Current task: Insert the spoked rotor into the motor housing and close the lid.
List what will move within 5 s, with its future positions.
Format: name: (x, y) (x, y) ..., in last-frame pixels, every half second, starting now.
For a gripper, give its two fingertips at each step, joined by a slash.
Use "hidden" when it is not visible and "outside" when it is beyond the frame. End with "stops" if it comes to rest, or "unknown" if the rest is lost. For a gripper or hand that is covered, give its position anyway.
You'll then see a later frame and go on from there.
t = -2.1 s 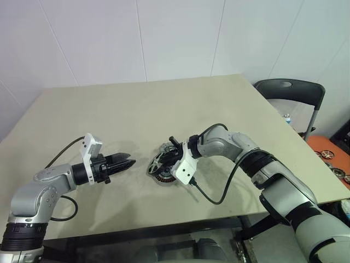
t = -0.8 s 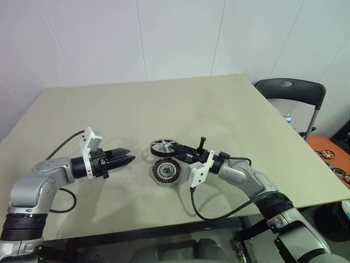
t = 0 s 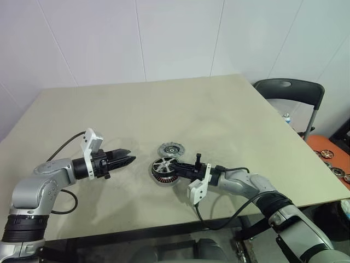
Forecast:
spoked rotor: (166, 168) (168, 169) (165, 174) stops
round gray lid: (171, 150) (174, 149) (163, 152) (158, 155) (160, 155) stops
right gripper: (169, 165)/(171, 172) (170, 163)/(174, 175) (177, 150)/(179, 161) (175, 125)/(173, 139) (167, 145)/(165, 153) (162, 163)/(161, 167) (166, 167)/(165, 171) (163, 168)/(163, 172) (170, 165)/(172, 169) (179, 169)/(181, 172) (178, 170)/(180, 173)

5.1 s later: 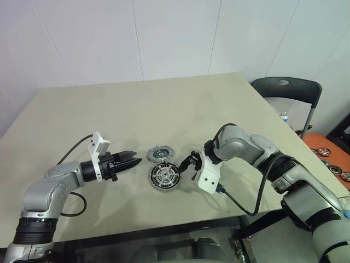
spoked rotor: (165, 175) (165, 175) (165, 175) (166, 174) (171, 169) (163, 173) (158, 173) (158, 171) stops
motor housing with copper coils: (165, 178) (165, 178) (165, 178) (164, 177) (169, 173) (163, 175) (158, 175) (158, 173) stops
round gray lid: (161, 154) (161, 154) (161, 154) (153, 157) (166, 154) (173, 156) (173, 156) (174, 154) (174, 153) (174, 153) (180, 159)
right gripper: (178, 170)/(179, 173) (173, 173)/(175, 176) (175, 176)/(177, 180) (176, 176)/(179, 179) (179, 171)/(181, 176) (169, 178)/(172, 182) (163, 178)/(167, 182) (170, 171)/(173, 175) (171, 167)/(174, 171) (167, 169)/(170, 173) (167, 170)/(170, 174)

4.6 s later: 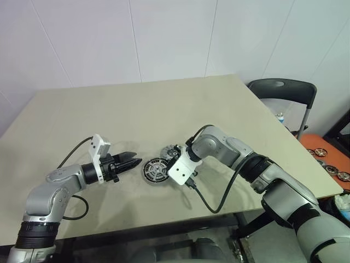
spoked rotor: (157, 170) (160, 170) (163, 171) (166, 171) (167, 170) (168, 170) (170, 170) (168, 170) stops
motor housing with copper coils: (156, 172) (160, 172) (163, 172) (166, 172) (167, 172) (168, 172) (170, 172) (167, 172) stops
round gray lid: (173, 153) (182, 161) (190, 169) (195, 172) (195, 170) (196, 167) (197, 166) (194, 166) stops
left gripper: (137, 154)/(142, 159) (137, 152)/(142, 157) (137, 150)/(142, 156) (137, 150)/(142, 156) (137, 150)/(143, 156) (138, 150)/(143, 156) (140, 149)/(145, 155) (145, 145)/(150, 151) (144, 149)/(149, 155) (138, 155)/(143, 162) (135, 158)/(138, 165)
right gripper: (166, 169)/(168, 173) (167, 170)/(171, 174) (169, 172)/(173, 176) (171, 169)/(174, 173) (173, 152)/(175, 159) (174, 135)/(175, 144) (197, 141)/(194, 148) (209, 179)/(208, 181) (202, 181)/(201, 184) (199, 175)/(198, 178) (199, 170)/(198, 173)

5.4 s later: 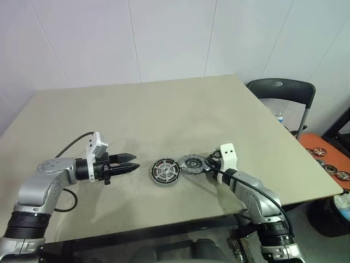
round gray lid: (193, 164) (182, 153) (164, 159) (164, 161) (164, 163) (164, 163) (162, 163) (163, 163) (163, 163) (162, 165) (165, 165)
right gripper: (201, 165)/(200, 168) (183, 138)/(182, 141) (171, 141)/(170, 144) (164, 135)/(163, 139) (161, 144)/(159, 153) (157, 152)/(153, 165) (160, 149)/(153, 169) (163, 150)/(156, 169) (163, 151)/(156, 169) (162, 154)/(156, 170) (166, 156)/(160, 170)

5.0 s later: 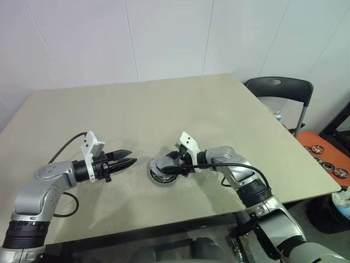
motor housing with copper coils: (164, 173) (167, 175) (168, 175) (174, 177) (172, 177) (172, 177) (174, 177) stops
round gray lid: (165, 165) (168, 168) (168, 167) (174, 174) (173, 174) (172, 172) (175, 174) stops
right gripper: (166, 156)/(160, 170) (168, 158)/(164, 174) (168, 156)/(166, 173) (173, 163)/(172, 182) (171, 163)/(170, 182) (172, 161)/(169, 179) (173, 163)/(171, 181) stops

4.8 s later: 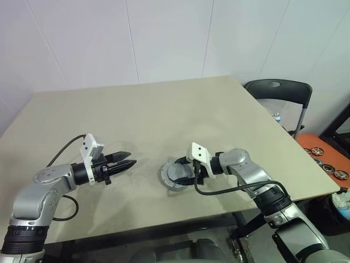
left gripper: (131, 153)/(137, 161) (132, 154)/(138, 161) (133, 154)/(138, 161) (133, 153)/(139, 160) (150, 148)/(156, 155) (162, 153)/(167, 158) (172, 160)/(175, 165) (182, 168)/(184, 171) stops
right gripper: (174, 162)/(172, 181) (176, 162)/(174, 181) (177, 163)/(176, 181) (176, 163)/(175, 181) (177, 163)/(175, 182) (177, 163)/(175, 182) (177, 163)/(175, 182) (178, 163)/(175, 182) (181, 161)/(178, 180) (184, 159)/(181, 177) (184, 152)/(181, 169)

